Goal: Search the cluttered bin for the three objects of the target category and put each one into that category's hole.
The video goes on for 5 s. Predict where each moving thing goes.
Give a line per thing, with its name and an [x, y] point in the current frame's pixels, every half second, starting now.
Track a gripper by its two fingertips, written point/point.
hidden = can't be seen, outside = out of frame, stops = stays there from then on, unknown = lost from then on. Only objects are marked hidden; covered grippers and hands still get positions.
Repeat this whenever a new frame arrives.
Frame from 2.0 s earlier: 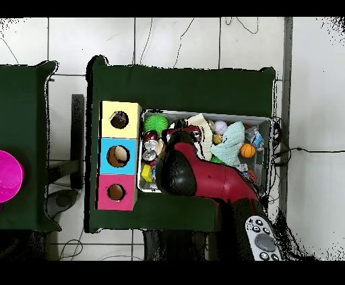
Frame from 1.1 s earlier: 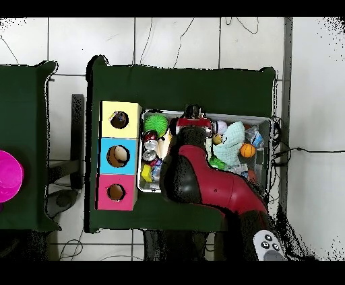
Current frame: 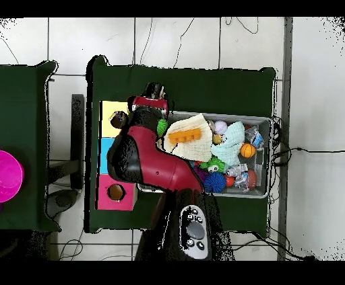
gripper: [160, 83]/[160, 83] [156, 78]/[156, 78] [158, 76]/[158, 76] [151, 79]/[151, 79] [142, 84]/[142, 84] [139, 91]/[139, 91] [136, 94]/[136, 94] [134, 95]/[134, 95] [134, 96]/[134, 96] [133, 99]/[133, 99] [128, 104]/[128, 104]

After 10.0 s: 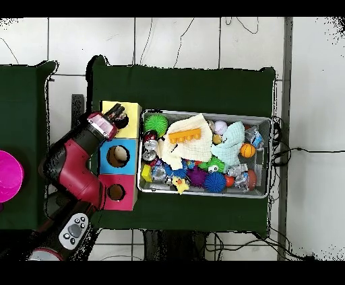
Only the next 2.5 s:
gripper: [123, 106]/[123, 106] [124, 106]/[124, 106] [124, 105]/[124, 105] [123, 102]/[123, 102] [123, 99]/[123, 99] [121, 95]/[121, 95]

